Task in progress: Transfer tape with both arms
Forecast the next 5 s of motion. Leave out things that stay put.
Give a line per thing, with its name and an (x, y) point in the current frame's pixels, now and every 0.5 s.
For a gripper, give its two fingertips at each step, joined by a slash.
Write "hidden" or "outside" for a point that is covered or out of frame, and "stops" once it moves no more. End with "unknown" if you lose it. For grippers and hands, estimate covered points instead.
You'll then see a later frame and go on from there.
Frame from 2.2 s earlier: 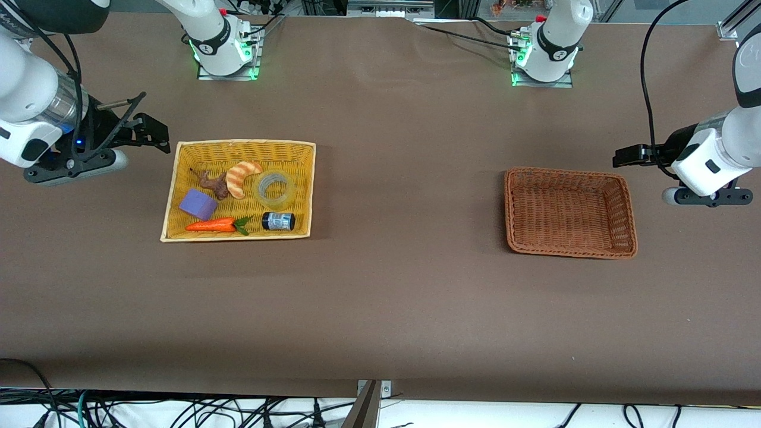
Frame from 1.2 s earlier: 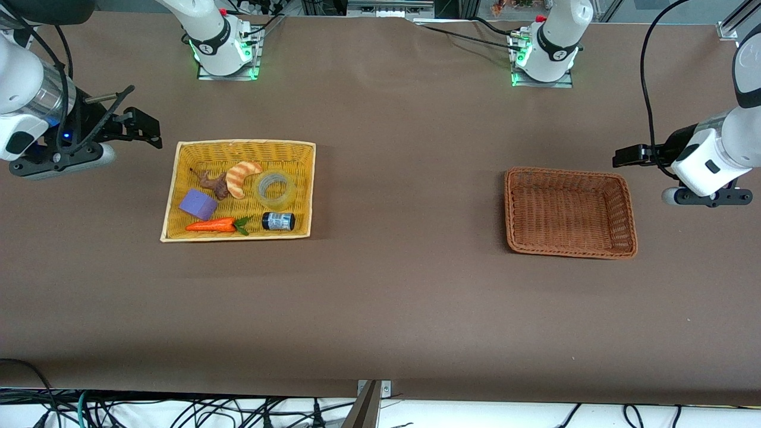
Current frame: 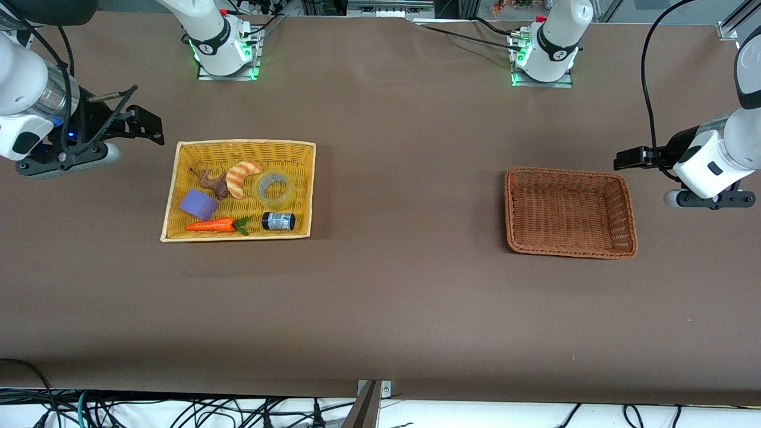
yellow tape roll: (275, 189) (275, 189) (275, 189) (275, 189) (275, 189) (275, 189) (276, 191) (305, 190) (353, 186) (381, 189) (409, 192)
robot's right gripper: (115, 151)/(160, 141) (116, 151)/(161, 141) (142, 164)/(184, 154) (204, 182)/(240, 175) (236, 185)/(268, 181) (246, 188)/(269, 185) (256, 191)/(263, 190) (258, 192)/(266, 191) (360, 178)/(368, 179) (399, 181)/(406, 182) (390, 185)/(411, 189)

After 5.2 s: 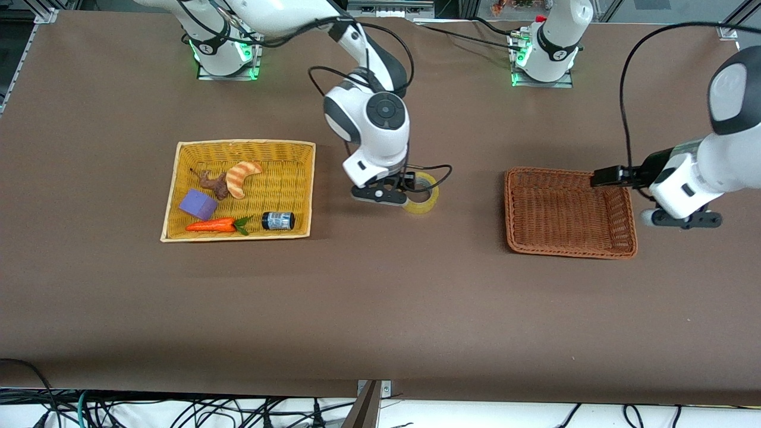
yellow tape roll: (419, 193) (418, 193) (418, 193) (417, 193) (417, 193) (417, 193) (419, 195) (439, 199) (509, 208) (548, 215) (565, 220)
robot's left gripper: (594, 181)/(632, 183) (522, 210)/(558, 209) (459, 203)/(492, 198) (429, 186)/(460, 182) (425, 188)/(455, 183) (423, 190)/(448, 185) (431, 191)/(438, 189) (442, 197)/(449, 196) (527, 210)/(536, 211) (579, 218)/(588, 220) (576, 223)/(583, 225)
robot's right gripper: (372, 186)/(402, 191) (294, 186)/(334, 186) (171, 158)/(215, 151) (101, 160)/(146, 151) (99, 157)/(145, 148) (94, 157)/(141, 149) (90, 157)/(137, 149) stops

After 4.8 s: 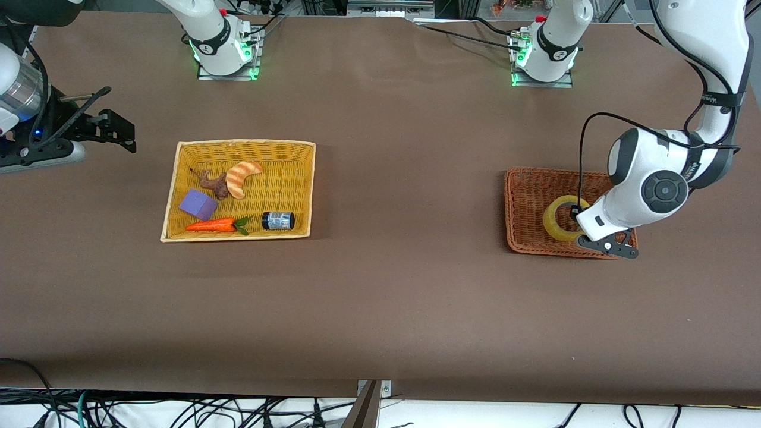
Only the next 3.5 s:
robot's left gripper: (580, 222)/(588, 224) (571, 226)/(579, 228) (570, 228)/(579, 231) (569, 213)/(602, 219) (618, 183)/(664, 191) (650, 133)/(698, 139) (626, 142)/(672, 148) (629, 142)/(674, 148)

